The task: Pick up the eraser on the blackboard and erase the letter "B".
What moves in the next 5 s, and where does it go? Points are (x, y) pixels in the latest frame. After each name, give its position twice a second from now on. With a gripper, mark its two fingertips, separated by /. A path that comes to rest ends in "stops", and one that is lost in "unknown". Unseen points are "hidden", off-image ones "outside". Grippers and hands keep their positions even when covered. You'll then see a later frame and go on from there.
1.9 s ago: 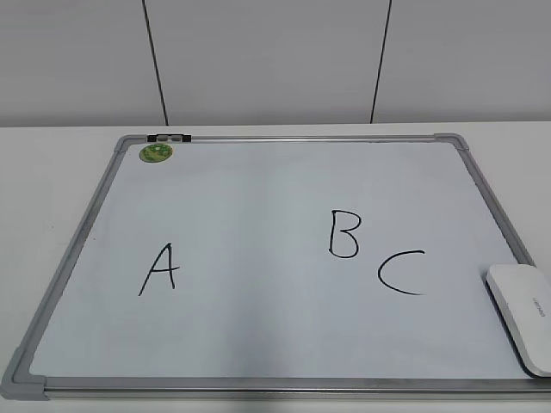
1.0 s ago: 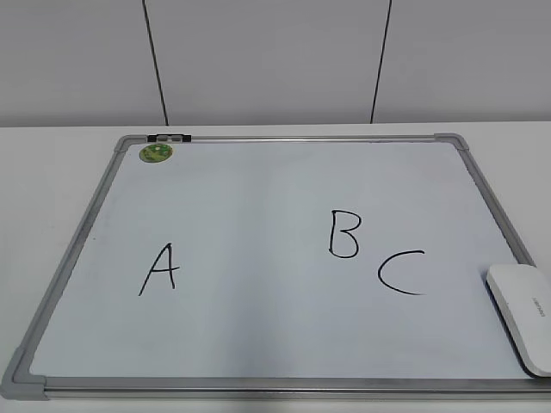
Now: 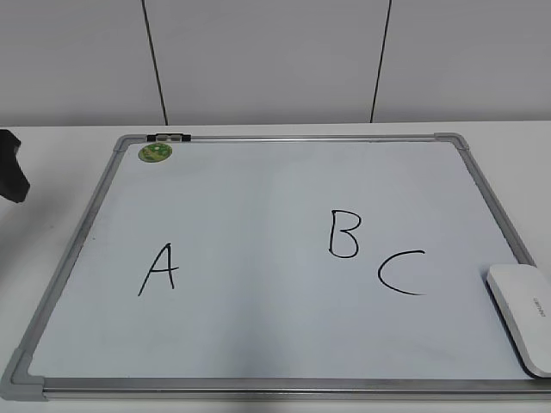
left gripper: (0, 201)/(21, 201) (21, 222)/(62, 223) (46, 230)/(75, 230) (63, 236)/(83, 236) (68, 239)/(84, 238) (74, 239)/(82, 238) stops
right gripper: outside outside outside outside outside outside outside outside outside (527, 313)/(549, 308) (516, 320)/(549, 314)

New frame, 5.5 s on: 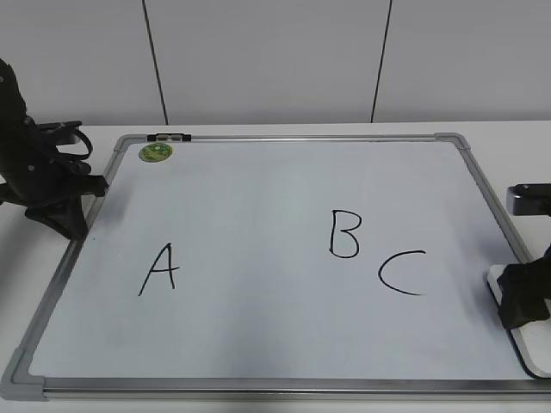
white board eraser: (527, 320) (527, 308) (509, 248) (419, 191) (374, 195) (349, 206) (324, 216) (311, 222) (345, 211) (376, 202) (394, 204)
right gripper: (505, 328)/(549, 320) (507, 316)/(549, 307) (488, 255)/(535, 245) (395, 199)/(443, 185) (354, 204)/(393, 186) (331, 215)/(368, 196) (307, 225)/(342, 205) (295, 232)/(329, 210) (329, 220)/(363, 199) (360, 211)/(394, 190) (378, 214)/(416, 192)

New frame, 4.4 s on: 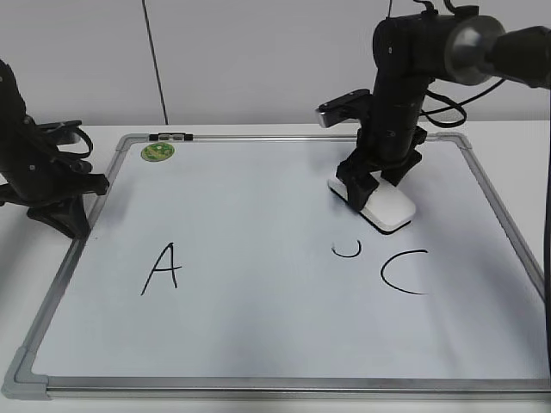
white board eraser: (372, 201) (390, 203) (391, 205) (379, 207) (346, 218) (296, 240) (312, 231) (373, 207) (456, 167) (492, 177) (491, 192)
right gripper: (356, 210)/(390, 190) (374, 213)/(412, 191) (374, 215)/(412, 193) (363, 217)/(399, 196) (332, 231)/(365, 206) (282, 255)/(314, 225) (297, 247)/(331, 218) (357, 219)/(393, 195) (435, 176)/(479, 157) (468, 184)/(517, 172) (466, 197)/(517, 188)

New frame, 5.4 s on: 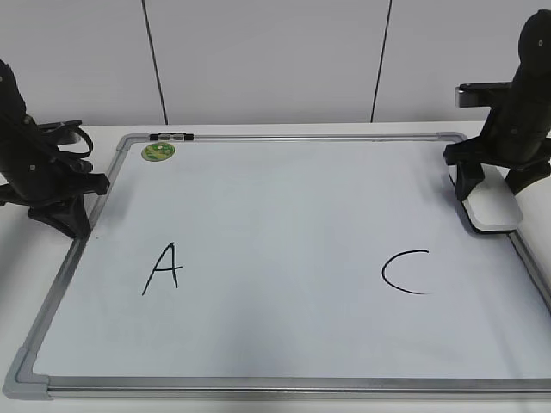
left gripper: (77, 238)/(85, 237) (77, 238)/(85, 237) (77, 238)/(85, 237) (77, 238)/(85, 237) (49, 194)/(75, 193) outside outside outside outside outside outside
right gripper: (461, 200)/(512, 194) (462, 195)/(514, 190) (463, 190)/(516, 186) (464, 184)/(518, 182) (500, 129)/(543, 126) outside outside outside outside outside outside

